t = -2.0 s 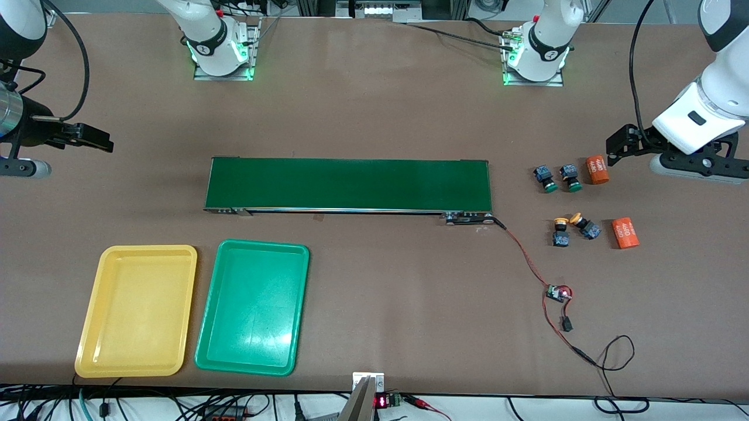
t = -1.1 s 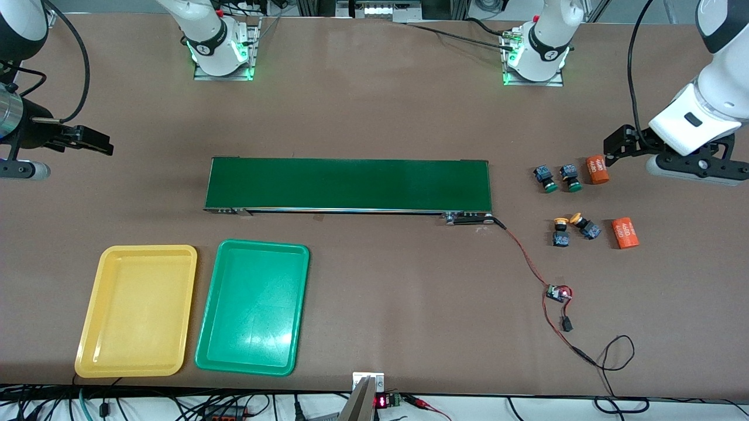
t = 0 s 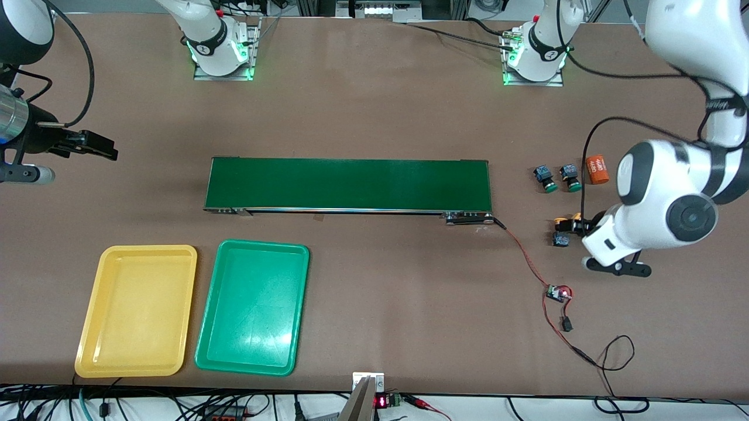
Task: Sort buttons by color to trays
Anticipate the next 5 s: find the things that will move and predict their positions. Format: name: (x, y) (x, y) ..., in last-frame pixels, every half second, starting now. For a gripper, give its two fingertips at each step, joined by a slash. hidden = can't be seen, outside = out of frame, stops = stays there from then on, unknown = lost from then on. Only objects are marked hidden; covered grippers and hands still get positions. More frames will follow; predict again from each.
yellow push button: (561, 232) (561, 232) (548, 225) (522, 211) (496, 196) hidden hidden (447, 182) (443, 182) (436, 182) (430, 182)
robot's left gripper: (564, 229)/(601, 233) (549, 242)/(580, 243) (542, 236)/(566, 237) (545, 236)/(559, 237) (486, 202)/(501, 204) (476, 196)/(491, 199) (448, 187)/(462, 188) (447, 191)/(476, 190) (555, 238)/(586, 225) (610, 238)/(643, 231) (607, 234)/(631, 232)
robot's right gripper: (71, 154)/(114, 156) (82, 156)/(125, 157) (103, 158)/(147, 156) (104, 158)/(148, 156) (105, 158)/(149, 156) (109, 158)/(153, 155) (110, 158)/(153, 155) (110, 158)/(154, 155) (112, 158)/(156, 155) (120, 159)/(164, 155) (187, 172)/(227, 166)

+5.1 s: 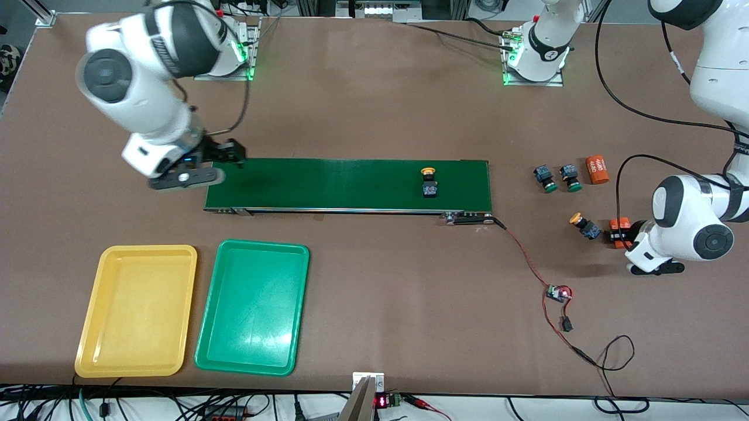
yellow push button: (429, 182) (422, 182) (415, 182) (408, 182) (401, 182) (394, 182) (387, 182) (380, 182) (373, 182) (366, 182) (362, 182)
orange cylinder: (621, 233) (623, 232) hidden (529, 207) (496, 197) (463, 187) (454, 184) (448, 182) (441, 182) (434, 182) (426, 182)
robot's left gripper: (607, 233)/(628, 232) (607, 229)/(625, 231) (581, 211)/(593, 225) (534, 193)/(537, 211) (481, 190)/(481, 207) (465, 178)/(464, 194) (463, 175)/(462, 204) (495, 173)/(501, 208) (537, 178)/(554, 212) (545, 203)/(582, 221) (567, 232)/(603, 242)
robot's right gripper: (202, 172)/(240, 166) (268, 150)/(304, 148) (289, 153)/(323, 152) (287, 160)/(321, 160) (290, 163)/(324, 162) (294, 163)/(328, 162) (294, 163)/(328, 162) (298, 162)/(331, 161) (326, 161)/(359, 161) (335, 169)/(367, 170) (337, 177)/(369, 179)

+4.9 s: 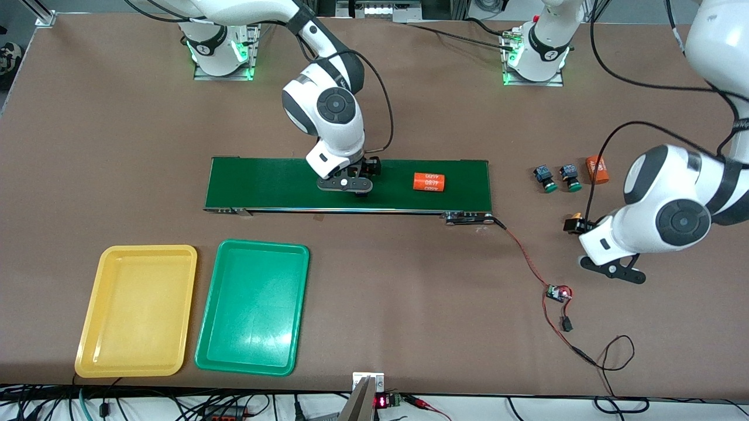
yellow push button: (362, 182) hidden hidden hidden hidden hidden hidden hidden hidden (139, 288) (139, 288)
yellow push button: (584, 226) (584, 226) (584, 226) (584, 226) (580, 223) (534, 199) (461, 179) hidden (437, 185) (433, 185) (427, 185)
orange cylinder: (428, 182) (421, 182) (414, 182) (407, 181) (400, 181) (393, 181) (385, 181) (380, 181) (374, 181) (368, 181) (361, 181)
robot's left gripper: (571, 230)/(607, 240) (575, 241)/(610, 239) (589, 239)/(620, 227) (576, 240)/(601, 222) (574, 231)/(586, 223) (529, 209)/(543, 204) (452, 185)/(467, 183) (436, 190)/(450, 190) (445, 195)/(478, 191) (497, 203)/(534, 195) (569, 206)/(606, 203)
robot's right gripper: (336, 175)/(368, 177) (336, 180)/(366, 182) (340, 188)/(353, 189) (298, 207)/(313, 207) (193, 236)/(211, 233) (119, 260)/(136, 255) (100, 286)/(117, 281) (107, 289)/(123, 284) (128, 290)/(144, 286) (118, 291)/(149, 283) (127, 285)/(162, 276)

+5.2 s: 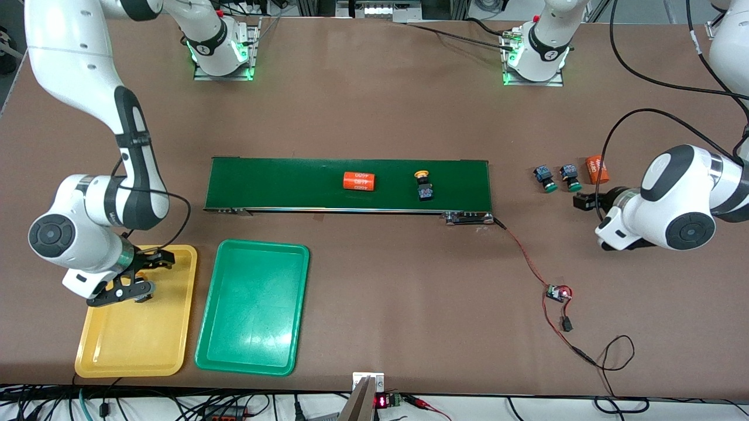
yellow push button: (424, 185) (417, 185) (410, 185) (404, 185) (398, 185) (392, 185) (385, 185) (379, 185) (372, 185) (365, 185) (359, 185)
orange cylinder: (358, 181) (352, 181) (346, 181) (339, 181) (332, 181) (326, 181) (320, 181) (313, 181) (306, 181) (300, 181) (293, 180)
orange cylinder: (597, 170) (597, 170) (597, 170) (600, 172) (585, 176) (555, 182) (506, 190) (459, 198) (438, 198) (430, 189) (425, 180)
robot's left gripper: (580, 194)/(615, 189) (585, 177)/(616, 172) (587, 179)/(616, 176) (591, 177)/(606, 176) (585, 190)/(602, 190) (544, 191)/(561, 193) (518, 193)/(533, 186) (460, 210)/(468, 196) (437, 209)/(441, 193) (430, 205)/(436, 185) (442, 212)/(451, 181)
robot's right gripper: (132, 274)/(168, 265) (159, 242)/(195, 235) (192, 205)/(230, 199) (246, 184)/(283, 181) (294, 172)/(328, 169) (308, 165)/(342, 163) (306, 173)/(339, 171) (308, 176)/(340, 177) (313, 174)/(346, 176) (324, 172)/(356, 173) (333, 174)/(365, 172)

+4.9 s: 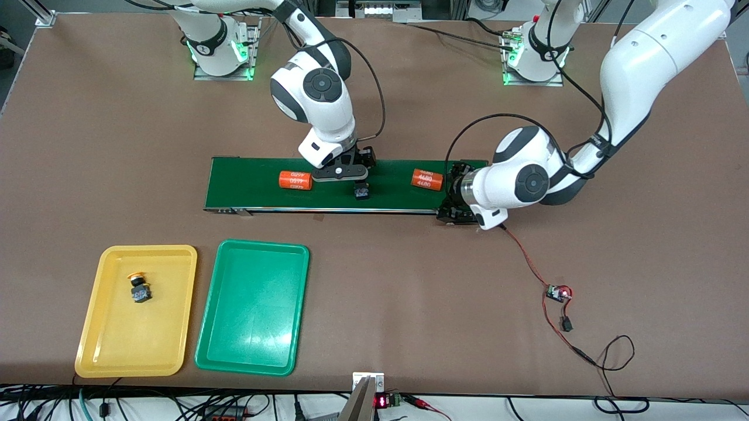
yellow push button: (360, 185) (354, 185) (346, 185) hidden hidden hidden hidden hidden hidden (167, 281) (167, 281)
orange cylinder: (295, 180) (288, 180) (281, 180) (274, 180) (267, 180) (261, 180) (254, 179) (247, 179) (240, 179) (234, 179) (229, 179)
orange cylinder: (427, 180) (421, 179) (411, 187) (405, 184) (399, 179) (392, 182) (384, 183) (378, 181) (371, 180) (365, 180) (359, 180)
robot's left gripper: (435, 208)/(444, 178) (464, 225)/(474, 194) (503, 231)/(522, 204) (516, 238)/(539, 214) (534, 241)/(563, 222) (565, 231)/(600, 223) (581, 210)/(617, 207) (566, 192)/(600, 190) (548, 180)/(579, 178) (527, 175)/(556, 171) (525, 178)/(552, 173)
robot's right gripper: (332, 174)/(364, 172) (333, 176)/(364, 174) (332, 181)/(363, 180) (335, 189)/(348, 189) (291, 206)/(307, 206) (192, 237)/(209, 235) (146, 265)/(162, 262) (141, 282)/(156, 278) (150, 281)/(165, 279) (153, 281)/(180, 277) (137, 263)/(173, 258)

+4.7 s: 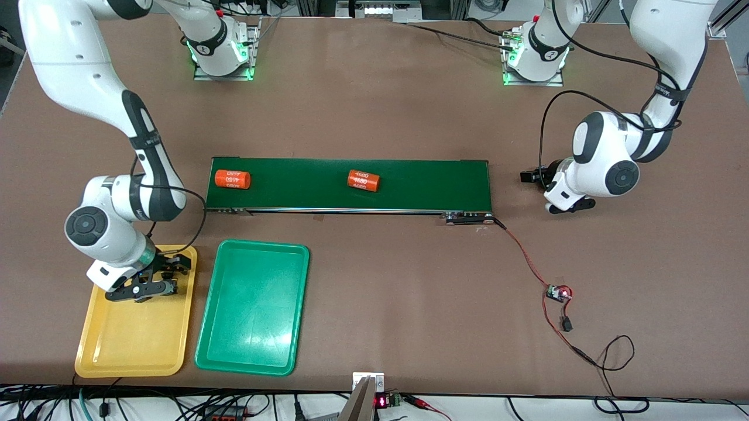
orange cylinder: (232, 179) (226, 179) (220, 179) (213, 179) (206, 179) (179, 179) stops
orange cylinder: (363, 180) (357, 180) (351, 180) (344, 180) (337, 180) (331, 180) (324, 180) (318, 180) (311, 179) (304, 179) (298, 180)
green push button: (545, 179) (545, 180) (545, 182) (530, 181) (470, 177) (444, 184) (439, 185) (432, 185) (425, 185) (418, 185) (411, 185)
robot's left gripper: (523, 175)/(551, 171) (527, 179)/(553, 173) (534, 180)/(546, 177) (533, 178)/(547, 176) (460, 174)/(474, 175) (435, 181)/(450, 181) (436, 183)/(468, 183) (480, 189)/(516, 187) (514, 199)/(551, 199) (561, 207)/(599, 208) (577, 208)/(614, 207)
robot's right gripper: (149, 276)/(183, 271) (132, 252)/(170, 246) (145, 216)/(185, 212) (113, 174)/(157, 174) (112, 166)/(156, 166) (114, 165)/(157, 164) (114, 164)/(157, 164) (115, 164)/(158, 164) (138, 166)/(181, 164) (211, 192)/(249, 190) (254, 193)/(290, 192)

